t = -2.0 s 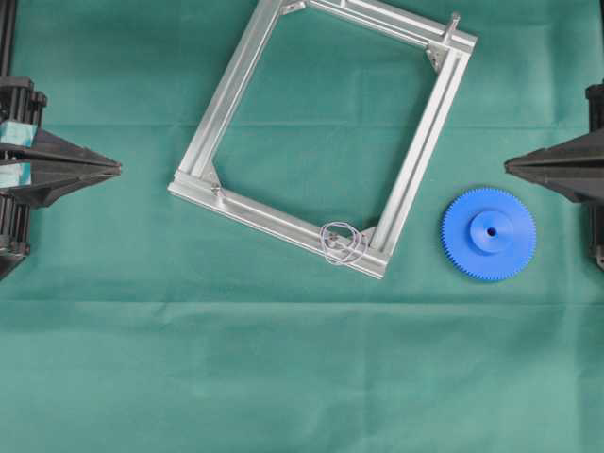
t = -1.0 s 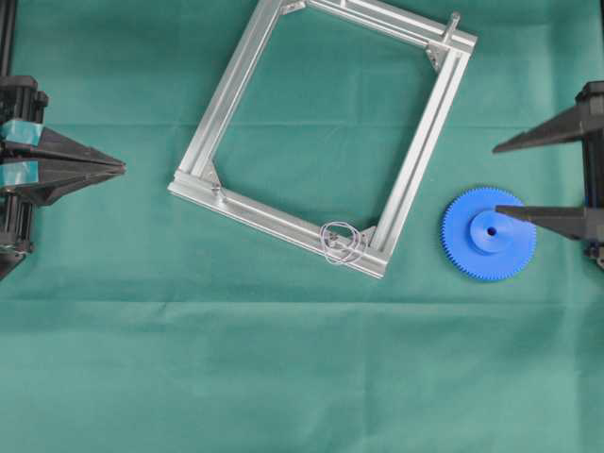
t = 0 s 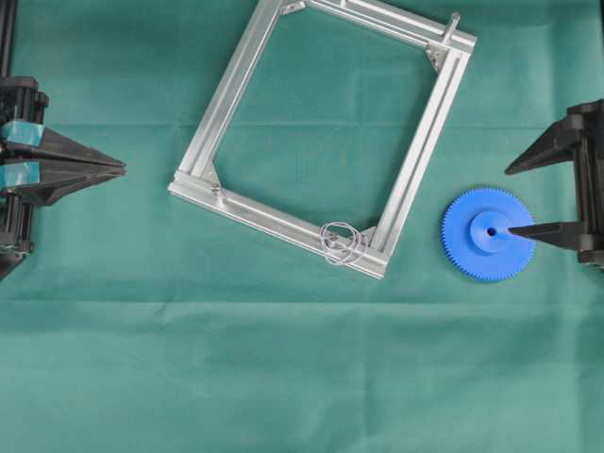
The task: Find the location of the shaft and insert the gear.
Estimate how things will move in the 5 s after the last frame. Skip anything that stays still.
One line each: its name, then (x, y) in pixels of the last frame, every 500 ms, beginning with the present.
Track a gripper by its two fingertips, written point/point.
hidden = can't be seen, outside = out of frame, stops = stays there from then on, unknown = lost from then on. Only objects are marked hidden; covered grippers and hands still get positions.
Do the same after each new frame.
blue plastic gear: (489, 234) (489, 234) (489, 234) (489, 234) (489, 234) (489, 234) (489, 234) (490, 234) (488, 231) (481, 221) (459, 218)
robot's right gripper: (507, 240)/(508, 171) (518, 246)/(523, 180) (503, 258)/(509, 197) (498, 260)/(509, 203) (485, 263)/(496, 207) (482, 263)/(493, 208) (482, 263)/(492, 207) (483, 256)/(490, 213) (483, 254)/(491, 211) (475, 243)/(484, 196) (457, 238)/(469, 190)

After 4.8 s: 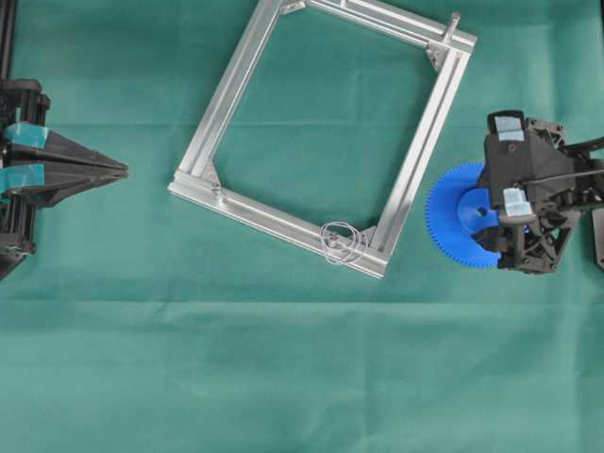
blue plastic gear: (478, 215) (435, 221) (373, 230) (359, 231) (357, 233) (357, 235) (346, 234) (336, 233) (332, 225) (340, 208) (347, 225)
robot's right gripper: (472, 239)/(482, 191) (428, 243)/(443, 196) (363, 252)/(379, 204) (347, 253)/(363, 206) (343, 255)/(359, 209) (343, 256)/(358, 210) (339, 272)/(353, 224) (322, 271)/(334, 222) (315, 244)/(329, 196) (329, 227)/(344, 180) (338, 264)/(349, 216)

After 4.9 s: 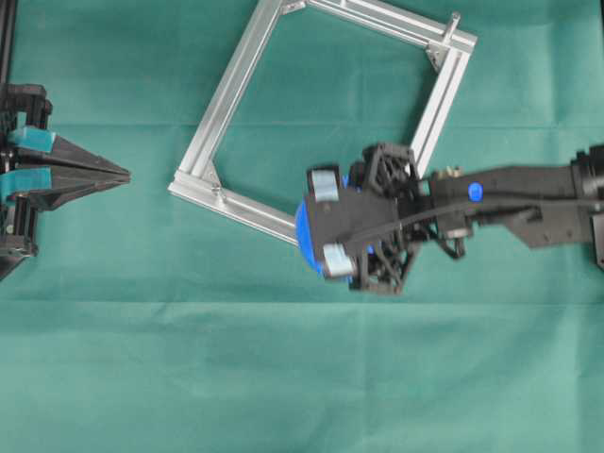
blue plastic gear: (348, 226) (344, 220) (339, 213) (337, 214) (338, 231) (330, 242) (327, 242) (329, 240) (336, 236) stops
robot's right gripper: (337, 252)/(349, 204) (334, 277)/(345, 227) (326, 257)/(338, 209) (323, 225)/(338, 178) (326, 258)/(338, 210) (318, 267)/(329, 218) (312, 268)/(322, 220) (325, 266)/(337, 217) (334, 261)/(346, 213) stops

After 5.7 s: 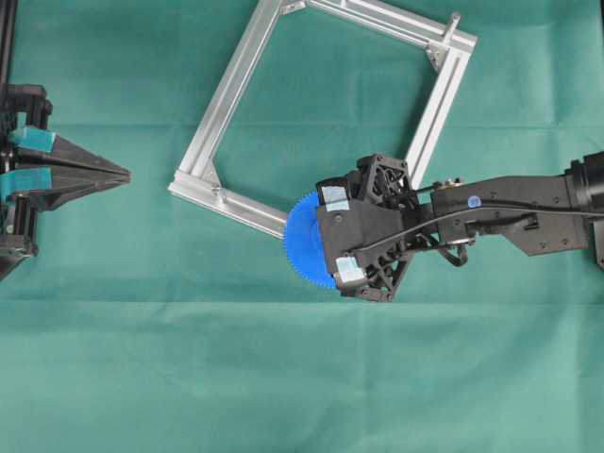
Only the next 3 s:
robot's right gripper: (327, 263)/(339, 216) (325, 264)/(337, 218) (325, 266)/(337, 220) (325, 266)/(337, 220) (323, 269)/(337, 215) (324, 261)/(337, 203) (324, 261)/(337, 203)

